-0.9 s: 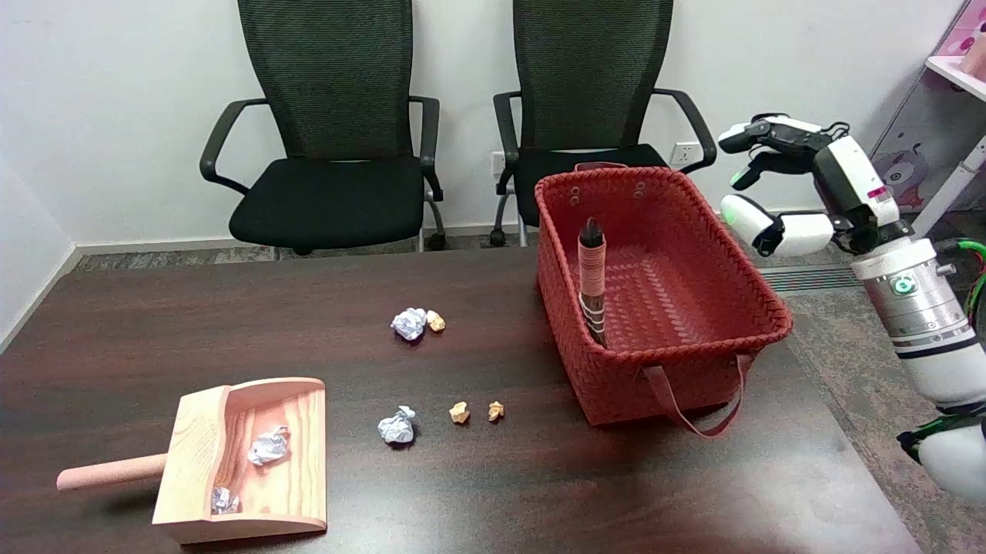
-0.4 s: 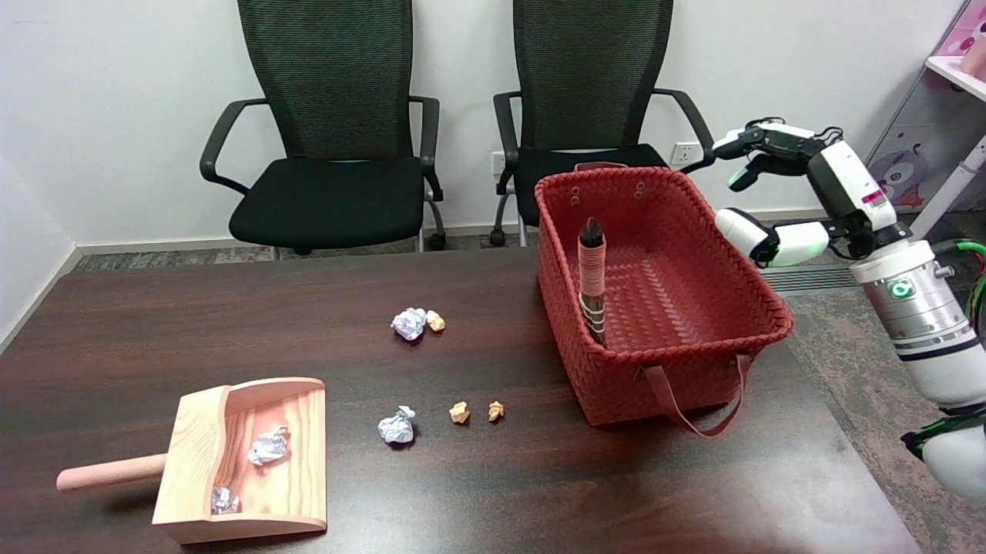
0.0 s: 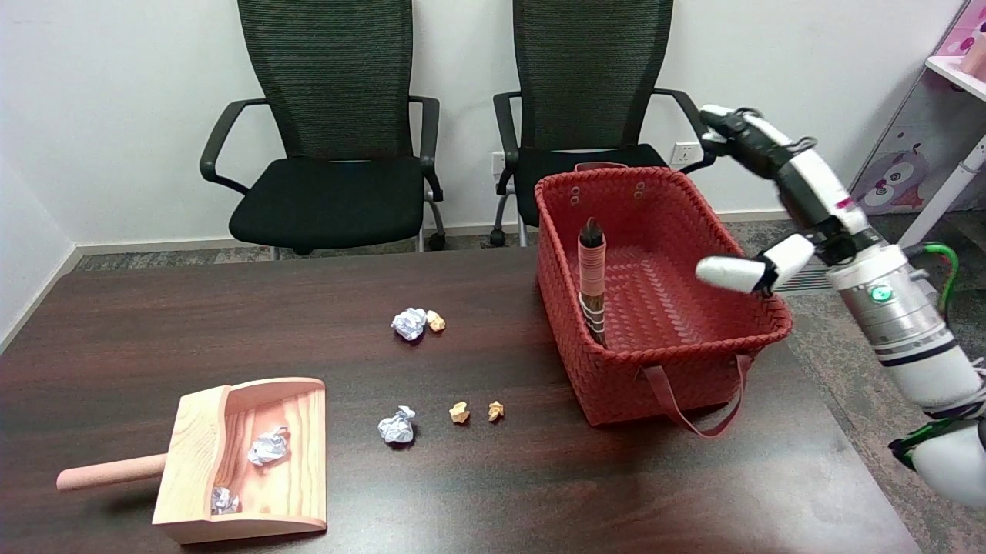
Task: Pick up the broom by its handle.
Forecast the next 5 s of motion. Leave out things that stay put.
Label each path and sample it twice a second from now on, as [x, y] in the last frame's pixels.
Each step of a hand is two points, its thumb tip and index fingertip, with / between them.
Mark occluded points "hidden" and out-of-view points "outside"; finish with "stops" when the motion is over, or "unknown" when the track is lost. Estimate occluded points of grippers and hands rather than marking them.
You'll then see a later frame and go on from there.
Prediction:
small broom with pink handle: [595, 303] [595, 303] [595, 303] [595, 303] [595, 303] [595, 303] [601, 303] [602, 300] [602, 283] [612, 254] [615, 202]
white five-fingered robot hand: [699, 269]/[703, 112] [655, 300]/[630, 142] [611, 296]/[585, 158] [570, 288]/[552, 174] [555, 283]/[536, 186] [547, 274]/[522, 205] [545, 265]/[524, 242] [549, 255]/[558, 257] [547, 222]/[562, 229] [555, 174]/[567, 185] [542, 105]/[555, 120]

